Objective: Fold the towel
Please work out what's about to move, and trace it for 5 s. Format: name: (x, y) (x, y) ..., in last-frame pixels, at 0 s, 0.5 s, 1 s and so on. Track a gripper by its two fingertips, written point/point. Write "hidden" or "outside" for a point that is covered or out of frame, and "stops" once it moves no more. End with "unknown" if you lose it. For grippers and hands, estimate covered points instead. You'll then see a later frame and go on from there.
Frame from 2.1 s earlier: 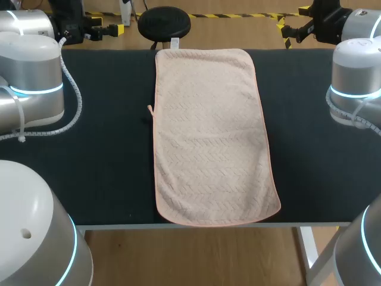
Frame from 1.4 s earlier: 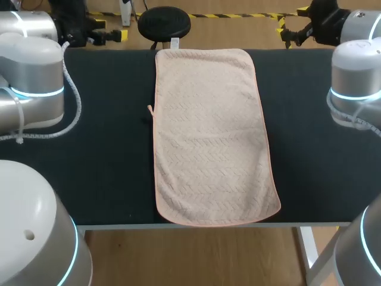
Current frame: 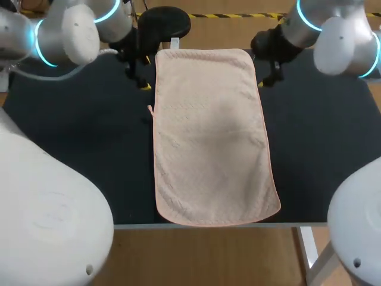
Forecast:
robot's left gripper: (149, 65)/(150, 87) (157, 83)/(159, 104) (157, 89)/(160, 109) (160, 94)/(162, 114) (162, 96)/(163, 116) (163, 101)/(163, 120) (164, 102)/(164, 121) (164, 108)/(164, 115) (164, 110)/(164, 110) (163, 98)/(163, 99) (161, 103)/(161, 103)
robot's right gripper: (259, 87)/(255, 62) (253, 101)/(251, 78) (251, 111)/(249, 88) (252, 114)/(249, 92) (253, 116)/(251, 95) (253, 119)/(250, 98) (253, 120)/(251, 100) (253, 112)/(252, 106) (253, 107)/(253, 107) (254, 96)/(254, 96) (251, 107)/(251, 96)

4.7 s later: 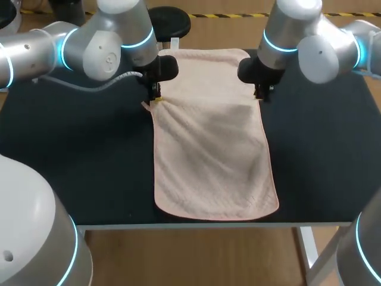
pink towel: (211, 135) (211, 135) (211, 135) (211, 135) (210, 135) (208, 126) (205, 88) (206, 52) (205, 23) (204, 31) (204, 53)
robot's left gripper: (161, 99)/(161, 99) (162, 103)/(162, 103) (161, 102)/(161, 103) (161, 102)/(161, 102) (162, 101)/(162, 102) (159, 77)/(159, 77) (148, 30)/(148, 30) outside outside outside (146, 29)/(146, 30)
robot's right gripper: (256, 101)/(256, 98) (251, 115)/(250, 97) (251, 120)/(248, 101) (252, 115)/(251, 107) (251, 107)/(251, 107) (254, 81)/(254, 81) (259, 26)/(259, 26) outside outside outside (261, 24)/(261, 23)

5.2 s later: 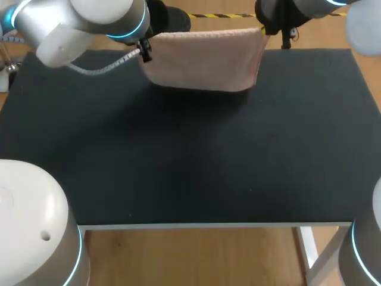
pink towel: (204, 60) (204, 81) (203, 93) stops
robot's left gripper: (144, 38)/(144, 38) (146, 64)/(146, 65) (151, 81)/(151, 81) (153, 75)/(153, 75) (156, 75)/(156, 75) (156, 70)/(157, 73) (148, 53)/(158, 69) (139, 51)/(148, 65) (139, 61)/(139, 78) stops
robot's right gripper: (261, 33)/(261, 33) (263, 58)/(263, 58) (259, 77)/(259, 77) (255, 78)/(255, 77) (252, 78)/(252, 78) (251, 73)/(251, 69) (251, 80)/(255, 58) (250, 79)/(255, 55) (251, 81)/(256, 57) (253, 82)/(253, 57) (254, 83)/(254, 57)

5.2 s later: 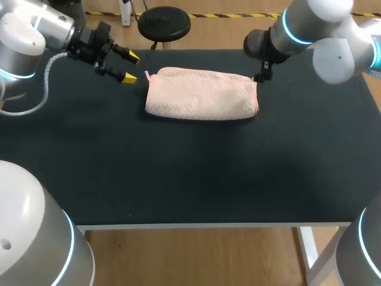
pink towel: (202, 95) (202, 95) (202, 95) (202, 95) (202, 95) (202, 95) (202, 95) (202, 95) (202, 95) (199, 94) (192, 91)
robot's right gripper: (253, 81)/(256, 56) (243, 76)/(257, 55) (244, 73)/(265, 63) (249, 78)/(270, 82) (245, 88)/(264, 96) (242, 91)/(260, 101) (239, 91)/(257, 101) (235, 90)/(252, 101) (232, 90)/(249, 101) (238, 95)/(243, 98) (226, 80)/(228, 81)

